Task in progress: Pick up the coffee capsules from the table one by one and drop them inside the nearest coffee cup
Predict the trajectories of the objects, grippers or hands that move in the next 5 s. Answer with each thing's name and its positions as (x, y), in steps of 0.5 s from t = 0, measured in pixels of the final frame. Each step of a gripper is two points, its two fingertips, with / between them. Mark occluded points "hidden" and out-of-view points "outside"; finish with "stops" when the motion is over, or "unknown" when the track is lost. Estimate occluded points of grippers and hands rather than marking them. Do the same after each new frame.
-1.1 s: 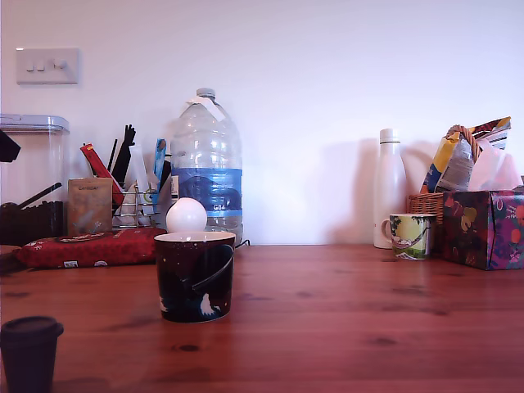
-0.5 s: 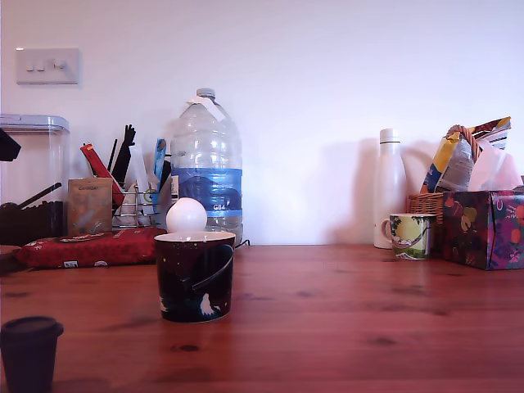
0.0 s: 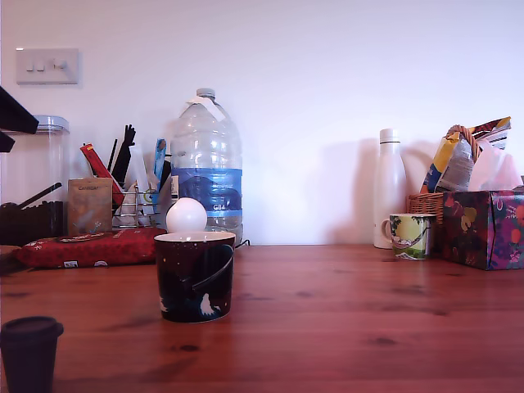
dark coffee capsule: (31, 356) (31, 356) (31, 356) (31, 356) (31, 356) (31, 356) (31, 356) (31, 356) (31, 356) (50, 335) (80, 287)
black robot gripper: (36, 127)/(11, 147) (41, 129)/(0, 170) (19, 102)/(0, 147) (15, 214)/(0, 226) (4, 288)/(0, 276) (7, 286)/(2, 273) (26, 282)/(13, 269) (62, 372)/(39, 337) (75, 372)/(54, 351) (89, 352)/(72, 338) (112, 305)/(98, 297)

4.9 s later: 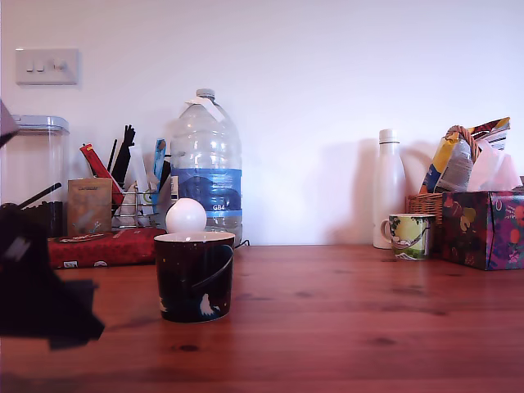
dark coffee capsule: (69, 314) (127, 182) (138, 151) (166, 177) (194, 203) (190, 208) hidden hidden hidden hidden hidden
black robot gripper: (101, 332)/(87, 322) (158, 198)/(145, 199) (167, 170)/(155, 172) (190, 194)/(177, 196) (214, 219)/(199, 220) (209, 224)/(196, 224) (216, 222)/(186, 224) (192, 182)/(166, 184) (159, 131)/(144, 133) (127, 81)/(123, 83) (38, 99)/(35, 100)

